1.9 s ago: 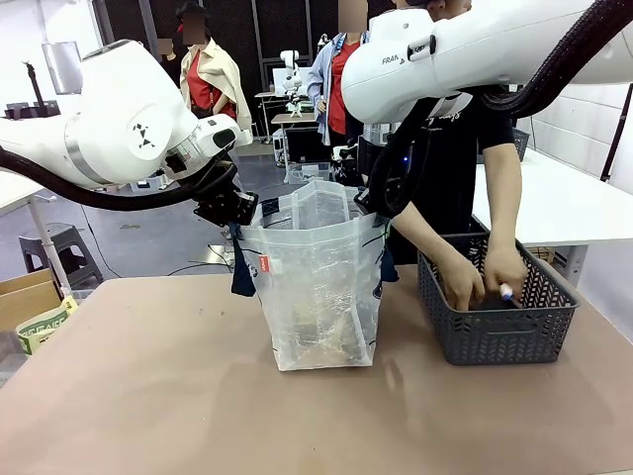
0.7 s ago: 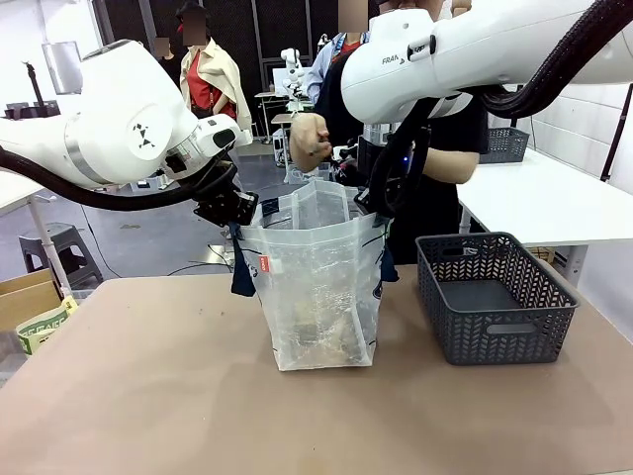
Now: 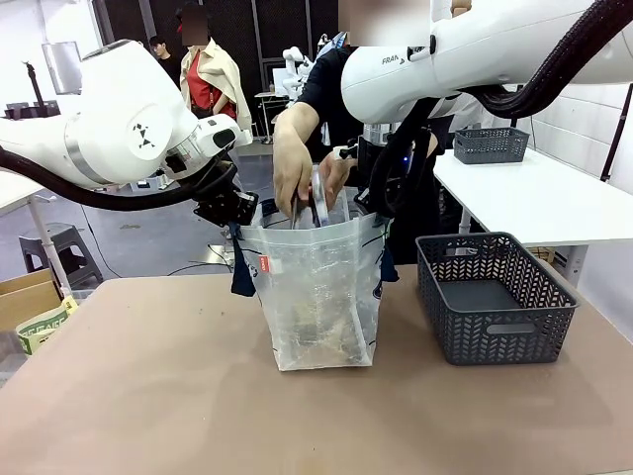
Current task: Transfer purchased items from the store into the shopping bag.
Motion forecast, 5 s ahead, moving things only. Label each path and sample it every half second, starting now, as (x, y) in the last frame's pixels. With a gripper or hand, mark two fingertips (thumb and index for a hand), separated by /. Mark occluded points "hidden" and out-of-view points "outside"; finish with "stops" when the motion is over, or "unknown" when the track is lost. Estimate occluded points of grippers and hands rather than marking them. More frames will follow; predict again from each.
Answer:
dark gray plastic basket: (494, 298) (494, 298) (494, 298) (494, 298) (494, 298) (494, 297) (494, 296) (492, 238) (517, 187) (544, 180) (564, 184)
white and blue marker: (319, 197) (320, 316) (320, 339) stops
hand on the left: (304, 200)/(292, 214) (290, 155)/(287, 168) outside outside outside outside (401, 227)/(402, 239) (433, 193)/(430, 234) (479, 185)/(485, 201) (523, 179)/(532, 187) (548, 179)/(557, 189)
hand on the right: (321, 177)/(327, 203) (345, 166)/(348, 182) (438, 240)/(442, 253) (460, 259)/(465, 271) (461, 259)/(466, 271) (459, 249)/(467, 262) (456, 237)/(468, 252) (453, 193)/(458, 211) (461, 169)/(475, 180) (491, 163)/(502, 172) outside
robot's left gripper: (251, 238)/(250, 238) (251, 238)/(250, 238) (251, 238)/(250, 238) (251, 238)/(250, 238) (251, 238)/(250, 238) (251, 238)/(250, 238) (251, 238)/(250, 238) (253, 237)/(253, 237) (269, 234)/(268, 234) (275, 232)/(275, 232) (279, 232)/(279, 232)
robot's right gripper: (382, 238)/(381, 238) (382, 238)/(381, 238) (382, 238)/(381, 238) (382, 238)/(381, 238) (382, 238)/(381, 238) (382, 238)/(381, 238) (382, 238)/(381, 238) (382, 239)/(381, 239) (381, 239)/(380, 239) (375, 238)/(374, 238) (368, 234)/(368, 234)

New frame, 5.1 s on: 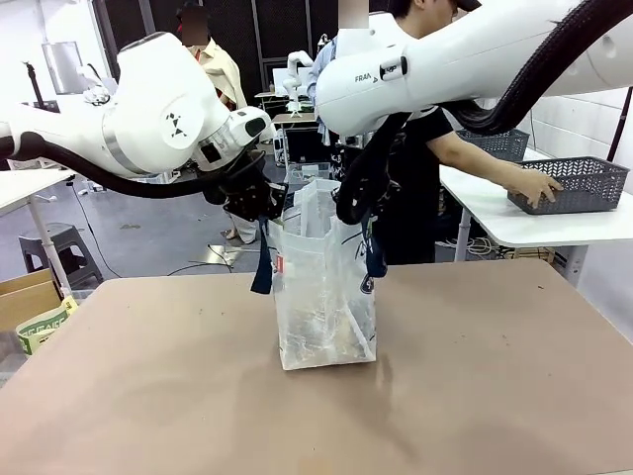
dark gray plastic basket: (491, 145) (491, 145) (491, 145) (491, 145) (491, 145) (491, 145) (491, 145) (491, 147) (500, 155) (519, 164) (529, 164)
hand on the left: (553, 179)/(562, 189) (513, 206)/(518, 217) (420, 259)/(412, 271) (404, 267)/(395, 277) (401, 268)/(393, 278) (420, 263)/(412, 274) (423, 263)/(415, 274) (423, 263)/(414, 274) (422, 263)/(413, 274) stops
hand on the right: outside outside outside outside outside outside outside outside (486, 155)/(489, 146) (499, 163)/(502, 155) (488, 171)/(493, 163)
robot's left gripper: (281, 232)/(280, 232) (283, 232)/(282, 233) (290, 226)/(290, 226) (304, 220)/(303, 220) (302, 226)/(302, 226) (299, 237)/(299, 237) (300, 240)/(299, 240) (306, 240)/(305, 240) (307, 240)/(306, 240) stops
robot's right gripper: (365, 234)/(364, 234) (352, 235)/(352, 235) (351, 235)/(351, 235) (341, 236)/(340, 236) (343, 234)/(342, 234) (348, 233)/(348, 233) (346, 232)/(345, 232) (335, 231)/(335, 231) stops

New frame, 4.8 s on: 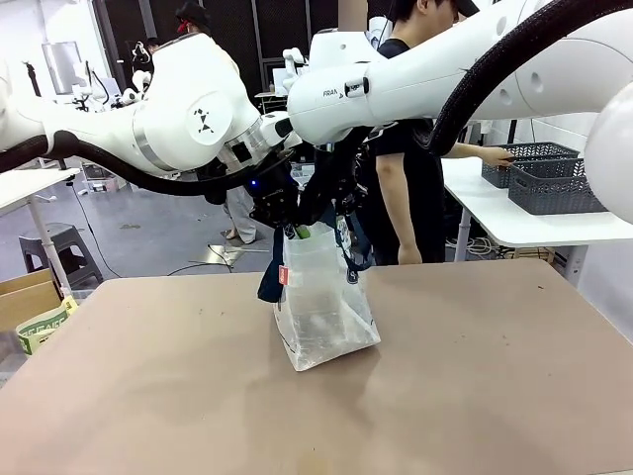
hand on the left: (419, 261)/(410, 273) (414, 261)/(406, 272) (409, 261)/(402, 272) (402, 262)/(394, 271) (396, 260)/(387, 268) (401, 261)/(392, 270) (368, 248)/(370, 257) (365, 236)/(368, 250) (366, 234)/(369, 249) (368, 237)/(371, 250) (370, 238)/(373, 252)
hand on the right: (510, 163)/(513, 155) (454, 181)/(462, 174) outside outside outside outside outside (363, 220)/(365, 232) (363, 228)/(368, 235) (366, 233)/(371, 238) (367, 233)/(372, 239)
robot's left gripper: (307, 240)/(306, 240) (319, 233)/(299, 238) (333, 212)/(297, 229) (339, 211)/(300, 231) (347, 224)/(307, 242) (339, 234)/(306, 245) (332, 238)/(317, 243) (322, 240)/(320, 241) (313, 240)/(311, 241) stops
robot's right gripper: (333, 230)/(333, 230) (333, 231)/(333, 231) (334, 231)/(333, 231) (333, 232)/(333, 232) (333, 232)/(333, 232) (334, 232)/(334, 232) (333, 232)/(333, 232) (333, 231)/(333, 231) (328, 230)/(328, 230) (335, 220)/(321, 217) (363, 194)/(329, 185)

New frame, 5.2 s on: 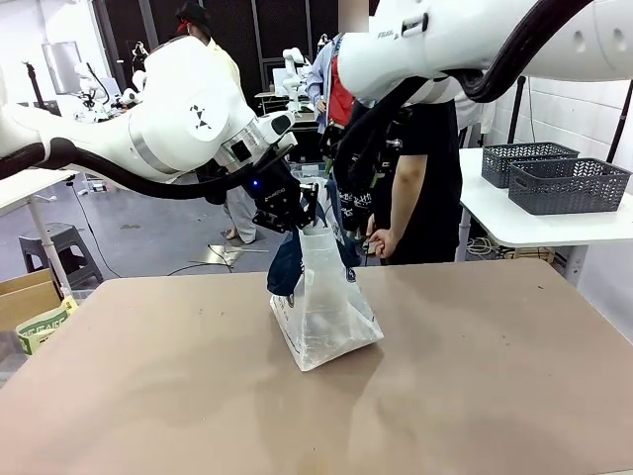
translucent shopping bag with navy handles: (323, 284) (323, 284) (323, 284) (323, 284) (291, 271) (260, 258) (223, 246) (177, 241) (137, 254) (114, 275) (97, 291)
robot's left gripper: (314, 241)/(312, 242) (314, 241)/(312, 242) (314, 241)/(313, 242) (314, 241)/(313, 242) (305, 239)/(303, 239) (264, 213)/(263, 213) (215, 192)/(214, 192) (154, 196)/(152, 195) (113, 203)/(112, 203) (81, 236)/(80, 235) (67, 252)/(66, 252)
robot's right gripper: (369, 184)/(329, 170) (382, 180)/(345, 167) (420, 184)/(393, 183) (424, 189)/(397, 187) stops

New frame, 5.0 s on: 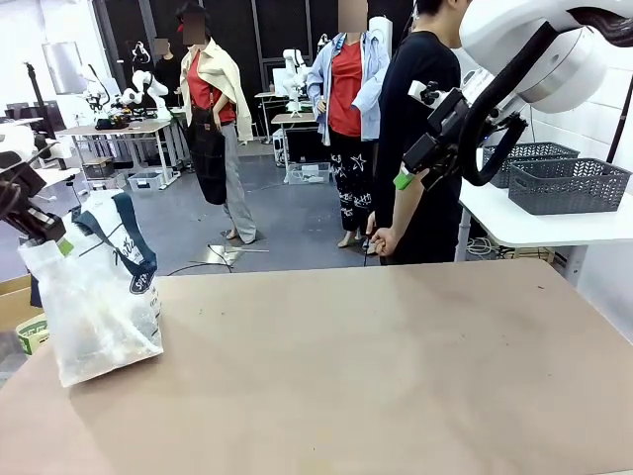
hand on the left: (373, 238)/(376, 251) (370, 240)/(373, 252) (364, 241)/(368, 252) (359, 240)/(362, 251) stops
hand on the right: (368, 233)/(374, 238) (364, 233)/(370, 238) (360, 233)/(366, 238) (355, 233)/(360, 238) stops
robot's left gripper: (67, 252)/(66, 252) (69, 257)/(68, 257) (70, 258)/(68, 257) (83, 252)/(67, 247) (85, 239)/(54, 228) (83, 223)/(51, 212) (85, 219)/(53, 208) (102, 193)/(79, 179) (154, 182)/(154, 163) (167, 198)/(180, 182) (170, 202)/(182, 185)

